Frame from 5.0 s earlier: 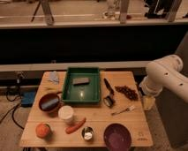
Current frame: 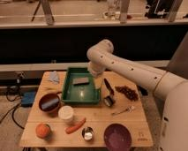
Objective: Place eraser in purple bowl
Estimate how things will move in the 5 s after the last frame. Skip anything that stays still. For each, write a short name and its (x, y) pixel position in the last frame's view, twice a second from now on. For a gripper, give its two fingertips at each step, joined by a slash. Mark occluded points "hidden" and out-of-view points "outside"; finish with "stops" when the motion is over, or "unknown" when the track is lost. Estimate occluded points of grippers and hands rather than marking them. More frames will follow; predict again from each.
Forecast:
robot's right gripper: (97, 89)/(88, 73) (98, 87)/(93, 75) (95, 86)/(91, 78) (100, 86)/(95, 76) (93, 86)/(86, 70) (92, 86)/(86, 70) (91, 86)/(86, 71) (90, 87)/(86, 72) (88, 88)/(85, 73) (87, 89)/(84, 74) (87, 89)/(83, 75)

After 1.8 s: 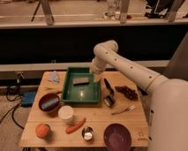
robot's right gripper: (97, 86)/(90, 71) (92, 86)/(85, 70) (91, 86)/(86, 71) (90, 87)/(86, 72) (89, 87)/(85, 73) (88, 88)/(84, 74) (87, 89)/(83, 75) (86, 90)/(83, 75) (86, 90)/(82, 76) stops

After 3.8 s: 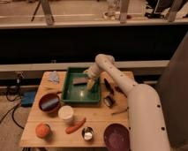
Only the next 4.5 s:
gray rectangular eraser: (81, 81) (82, 81) (83, 81) (84, 81) (85, 81) (86, 82) (87, 82) (89, 82) (90, 82) (90, 82)
robot's right gripper: (86, 90)/(82, 75) (85, 90)/(82, 76) (85, 90)/(82, 77) (85, 91)/(82, 77) (84, 89)/(82, 79) (83, 86)/(83, 83) (84, 85)/(83, 83) (86, 84)/(85, 82) (90, 84)/(90, 81) (96, 83)/(95, 81)

